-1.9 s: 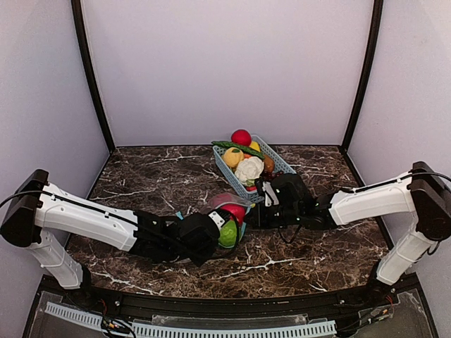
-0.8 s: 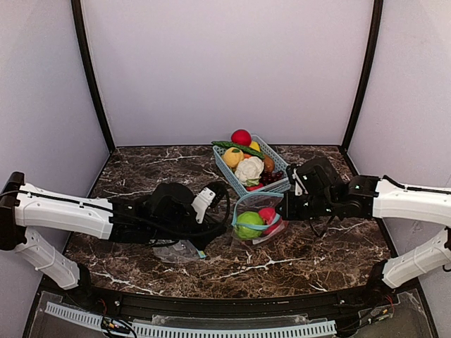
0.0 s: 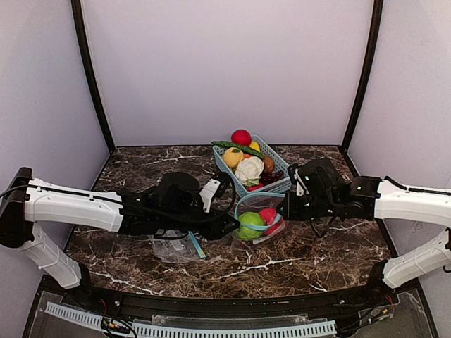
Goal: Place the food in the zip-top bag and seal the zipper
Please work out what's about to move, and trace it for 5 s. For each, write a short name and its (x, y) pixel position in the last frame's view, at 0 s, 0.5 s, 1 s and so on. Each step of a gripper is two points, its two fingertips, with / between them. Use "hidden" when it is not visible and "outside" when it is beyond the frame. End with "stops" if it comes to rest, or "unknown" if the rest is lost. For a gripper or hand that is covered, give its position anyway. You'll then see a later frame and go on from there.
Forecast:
clear zip-top bag with blue zipper: (259, 219) (260, 219) (261, 219) (260, 222) (260, 224) (260, 223) (261, 223) (260, 223) (260, 222) (260, 221) (248, 219)
round green fruit: (249, 225) (252, 223) (254, 221) (253, 222) (253, 222) (253, 223) (252, 223) (251, 224) (251, 223) (251, 221) (239, 219)
round bright red fruit: (269, 220) (270, 218) (271, 216) (272, 218) (272, 217) (272, 216) (273, 216) (272, 216) (273, 215) (276, 211) (263, 211)
red-orange apple: (273, 227) (274, 225) (276, 224) (276, 225) (276, 225) (276, 225) (275, 225) (275, 225) (275, 224) (275, 224) (263, 226)
dark purple fruit: (249, 236) (249, 237) (249, 239) (248, 239) (248, 239) (248, 239) (248, 239) (248, 238) (248, 238) (248, 238) (235, 236)
robot's left gripper: (231, 221)/(239, 225) (238, 226)/(238, 226) (241, 219)/(241, 219) (240, 222)/(240, 222) (240, 221)/(240, 221) (238, 222)/(238, 222) (239, 220)/(239, 220) (238, 219)/(238, 219) (237, 219)/(237, 219) (235, 217)/(235, 217) (226, 209)/(226, 209)
robot's right gripper: (278, 208)/(280, 208) (277, 207)/(282, 207) (280, 189)/(296, 188) (269, 202)/(286, 195) (269, 210)/(288, 198) (282, 201)/(298, 189) (276, 191)/(292, 181) (261, 206)/(269, 202) (265, 207)/(272, 204) (271, 203)/(279, 199) (286, 180)/(302, 175)

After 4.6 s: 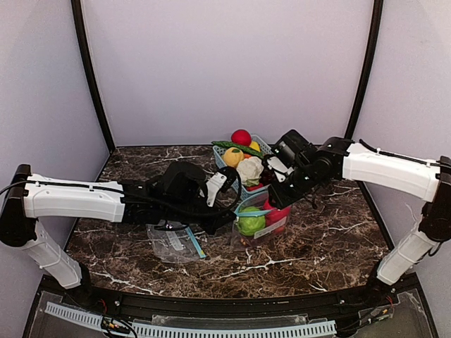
clear zip-top bag with blue zipper: (259, 220) (244, 218) (239, 220) (238, 220) stops
round green fruit: (251, 220) (235, 218) (227, 222) (226, 222) (225, 223) (224, 224) (223, 224) stops
round bright red fruit: (276, 211) (258, 211) (252, 213) (250, 213) (249, 214) (248, 214) (246, 217) stops
red-orange apple: (275, 223) (258, 227) (254, 227) stops
dark purple fruit: (248, 238) (230, 236) stops
robot's left gripper: (234, 216)/(234, 216) (221, 210)/(221, 210) (210, 215)/(210, 215) (209, 217)/(209, 217) (209, 217)/(209, 217) (209, 217)/(209, 217) (202, 216)/(209, 221) (230, 166)/(248, 181) (263, 190)/(271, 198) (265, 195)/(270, 200) (267, 197)/(268, 198)
robot's right gripper: (271, 202)/(282, 196) (289, 186)/(303, 182) (281, 203)/(290, 201) (272, 204)/(279, 200) (269, 209)/(273, 207) (265, 204)/(268, 201) (266, 202)/(266, 202) stops

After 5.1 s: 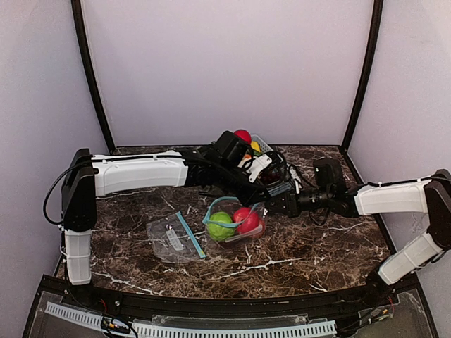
clear zip-top bag with blue zipper: (235, 221) (236, 221) (238, 220) (242, 219) (246, 217) (250, 215) (252, 215) (257, 214) (265, 214) (278, 220) (293, 217)
round green fruit: (221, 226) (222, 225) (223, 222) (225, 220) (229, 217) (234, 213) (235, 212) (239, 212) (247, 213) (262, 214) (278, 210)
round bright red fruit: (246, 220) (247, 220) (249, 218) (251, 216) (255, 213) (259, 210) (261, 209) (265, 209) (273, 208) (286, 210) (301, 210)
red-orange apple: (254, 228) (256, 227) (259, 227) (262, 226) (265, 224) (267, 222) (268, 221) (275, 221) (287, 220) (299, 228) (312, 227)
dark purple fruit: (229, 237) (230, 237) (233, 236) (236, 235) (239, 232) (242, 229) (244, 228) (250, 228) (263, 229) (275, 235) (287, 230)
robot's left gripper: (267, 197)/(268, 198) (267, 196)/(268, 197) (262, 195)/(263, 196) (254, 198)/(255, 199) (245, 200)/(246, 201) (233, 200)/(234, 201) (222, 200)/(222, 201) (215, 200)/(216, 201) (227, 206)/(227, 207) (243, 214)/(245, 215) (197, 211)/(216, 215)
robot's right gripper: (266, 204)/(266, 204) (269, 204)/(269, 204) (272, 201)/(272, 201) (275, 201)/(275, 201) (281, 199)/(281, 199) (286, 197)/(287, 197) (288, 198)/(288, 198) (288, 197)/(288, 197) (304, 196)/(304, 196) (309, 202)/(310, 202) (322, 196)/(322, 196)

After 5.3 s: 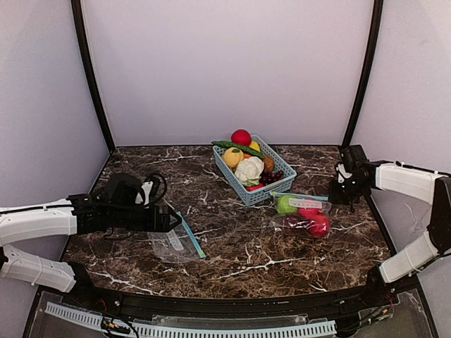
clear zip-top bag with blue zipper: (175, 239) (175, 239) (177, 237) (183, 226) (192, 212) (202, 192) (204, 187) (204, 187) (211, 187) (227, 196) (242, 204)
robot's left gripper: (162, 221)/(182, 220) (140, 243)/(161, 235) (149, 247)/(164, 239) (161, 241)/(162, 240) (173, 209)/(173, 209) (179, 188)/(179, 188) (179, 185)/(179, 185) (179, 185)/(179, 185) (179, 186)/(179, 186) (162, 191)/(176, 196) (198, 210)/(212, 235)
robot's right gripper: (329, 199)/(335, 199) (325, 178)/(342, 182) (322, 175)/(337, 180) (317, 174)/(330, 180) (304, 179)/(313, 182) (272, 202)/(274, 200) (235, 232)/(239, 228) (226, 230)/(228, 227) (225, 226)/(225, 225) (227, 217)/(228, 217) (230, 213)/(231, 213)

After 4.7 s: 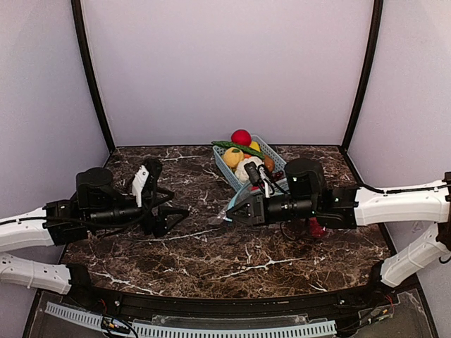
clear zip-top bag with blue zipper: (238, 203) (245, 205) (247, 205) (253, 203) (256, 202) (259, 206) (255, 221) (247, 246) (242, 263) stops
robot's left gripper: (175, 195)/(188, 212) (210, 204)/(221, 225) (225, 210)/(232, 226) (236, 221)/(236, 222) (232, 212)/(237, 224) (236, 214)/(236, 214) (233, 218)/(233, 218) (233, 232)/(233, 232) (228, 245)/(228, 245) stops
robot's right gripper: (228, 214)/(229, 214) (233, 216)/(234, 216) (235, 216)/(236, 217) (237, 216)/(238, 216) (239, 212)/(240, 213) (239, 212)/(241, 214) (255, 193)/(266, 199) (254, 220)/(260, 209) (239, 233)/(240, 221) (235, 235)/(234, 228) (234, 235)/(234, 234)

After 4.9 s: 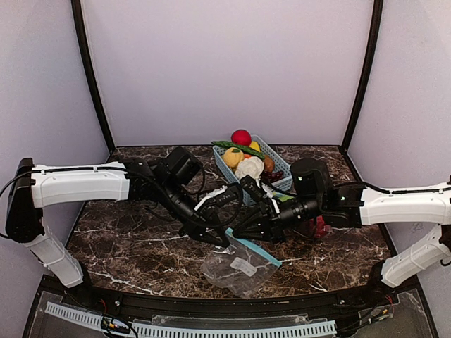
clear zip-top bag with blue zipper: (241, 264) (242, 264) (242, 264) (241, 262) (238, 250) (230, 237) (220, 226) (216, 224) (224, 239) stops
robot's left gripper: (228, 244)/(228, 244) (231, 238)/(230, 242) (231, 238)/(231, 239) (230, 236)/(230, 236) (225, 224)/(225, 224) (214, 206)/(214, 206) (200, 194)/(201, 194) (197, 191)/(197, 192) (211, 226)/(211, 226) (212, 231)/(212, 231) (212, 230)/(212, 230)
robot's right gripper: (234, 235)/(234, 233) (234, 235)/(234, 235) (236, 235)/(236, 234) (237, 234)/(237, 233) (241, 231)/(241, 230) (245, 231)/(245, 231) (248, 234)/(249, 233) (252, 236)/(253, 235) (255, 233)/(262, 222) (249, 242)/(257, 232) (247, 246)/(255, 235)

